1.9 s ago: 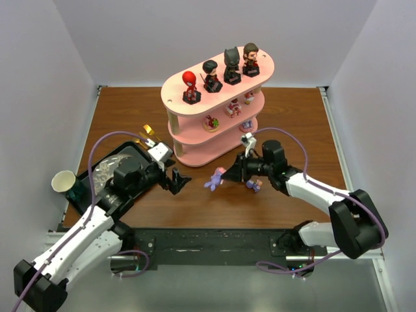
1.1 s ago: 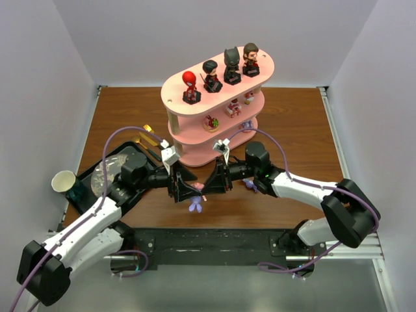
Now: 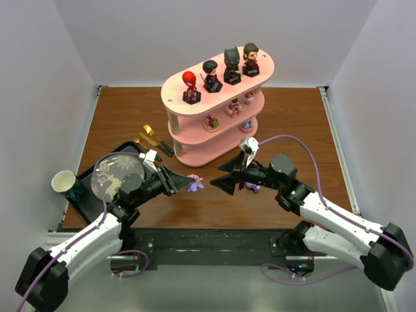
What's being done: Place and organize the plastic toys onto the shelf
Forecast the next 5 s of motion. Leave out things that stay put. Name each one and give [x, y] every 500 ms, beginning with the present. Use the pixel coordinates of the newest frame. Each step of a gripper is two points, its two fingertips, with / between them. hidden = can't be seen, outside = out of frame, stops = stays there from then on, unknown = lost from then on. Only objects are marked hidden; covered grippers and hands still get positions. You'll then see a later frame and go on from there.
purple bunny toy with pink base: [194, 183] [197, 179] [199, 177] [203, 172] [214, 164] [228, 155] [231, 144] [230, 138] stops
robot's left gripper: [191, 180]/[194, 179] [195, 178]/[196, 174] [194, 176]/[196, 171] [194, 176]/[195, 171] [192, 178]/[194, 172] [169, 166]/[182, 161] [136, 151]/[160, 153] [134, 151]/[158, 153] stops
robot's right gripper: [210, 182]/[216, 169] [198, 193]/[208, 180] [195, 185]/[207, 173] [191, 182]/[202, 172] [196, 177]/[201, 173] [228, 153]/[234, 150] [230, 147]/[235, 146] [229, 136]/[234, 134] stops

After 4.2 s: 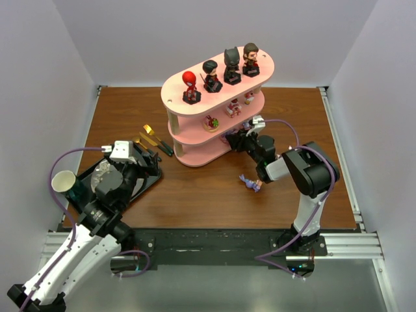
slim purple bunny toy with orange base: [251, 183] [251, 183] [251, 183] [251, 183] [251, 183] [251, 183] [250, 184] [248, 184] [247, 185] [244, 183] [224, 178]
robot's right gripper: [227, 135]/[233, 133] [227, 133]/[232, 132] [226, 134]/[234, 132] [226, 135]/[237, 132] [240, 153]/[252, 150] [249, 170]/[262, 170] [249, 180]/[260, 180] [247, 184]/[255, 185] [246, 188]/[254, 189] [245, 189]/[251, 189] [225, 186]/[231, 182]

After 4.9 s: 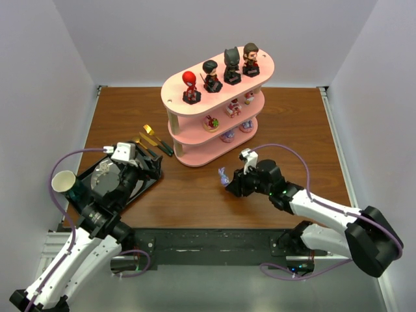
slim purple bunny toy with orange base: [226, 179] [210, 175] [203, 175] [196, 179] [193, 180] [194, 179] [195, 178] [194, 180] [193, 181] [193, 181] [198, 177]
robot's left gripper: [138, 151]/[161, 155] [152, 153]/[172, 158] [175, 164]/[190, 168] [182, 168]/[191, 169] [185, 169]/[185, 169] [188, 166]/[188, 167] [194, 168]/[194, 168] [194, 171]/[195, 171] stops
robot's right gripper: [227, 187]/[232, 183] [208, 181]/[214, 176] [202, 180]/[209, 175] [193, 186]/[200, 180] [191, 188]/[198, 181] [186, 187]/[197, 174] [189, 186]/[199, 175] [192, 184]/[200, 176] [190, 184]/[197, 178] stops

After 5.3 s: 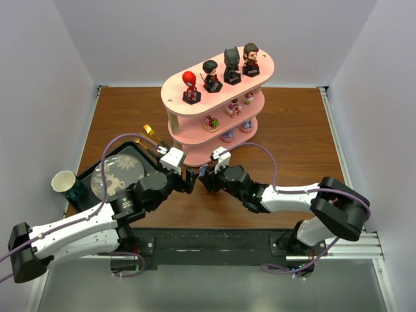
slim purple bunny toy with orange base: [204, 172] [205, 161] [204, 151] [203, 149] hidden [203, 150] stops
robot's left gripper: [180, 164]/[197, 172] [146, 155]/[170, 158] [142, 154]/[166, 156] [142, 154]/[166, 156] [141, 154]/[165, 156] [141, 154]/[165, 155] [141, 155]/[165, 156] [140, 155]/[164, 156] [129, 153]/[151, 149] [107, 151]/[132, 146] [81, 162]/[107, 155]
robot's right gripper: [200, 177]/[207, 173] [205, 162]/[211, 159] [199, 149]/[206, 145] [197, 145]/[204, 142] [198, 146]/[204, 143] [199, 149]/[206, 145] [197, 150]/[208, 144] [199, 157]/[213, 149] [222, 155]/[240, 148] [289, 149]/[314, 154] [312, 159]/[340, 166]

